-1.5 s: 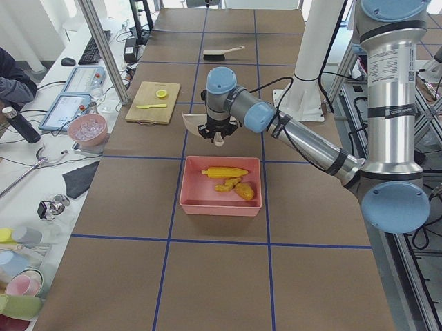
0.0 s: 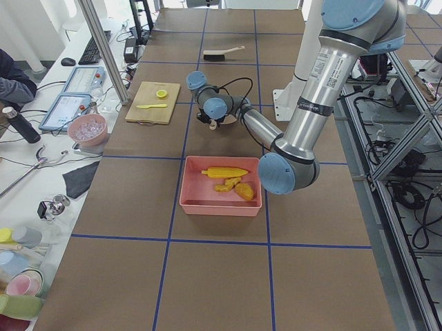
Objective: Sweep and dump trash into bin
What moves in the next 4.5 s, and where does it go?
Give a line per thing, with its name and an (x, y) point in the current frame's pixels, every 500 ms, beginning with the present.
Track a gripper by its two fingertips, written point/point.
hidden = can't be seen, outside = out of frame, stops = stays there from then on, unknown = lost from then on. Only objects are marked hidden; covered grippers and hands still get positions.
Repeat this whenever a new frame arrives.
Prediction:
robot's left gripper: (213, 126)/(219, 126) (212, 127)/(218, 127) (206, 125)/(222, 124) (203, 122)/(220, 121) (193, 142)/(212, 138) (183, 182)/(201, 170) (184, 222)/(197, 201) (190, 236)/(199, 213) (195, 247)/(202, 222) (195, 251)/(202, 225)

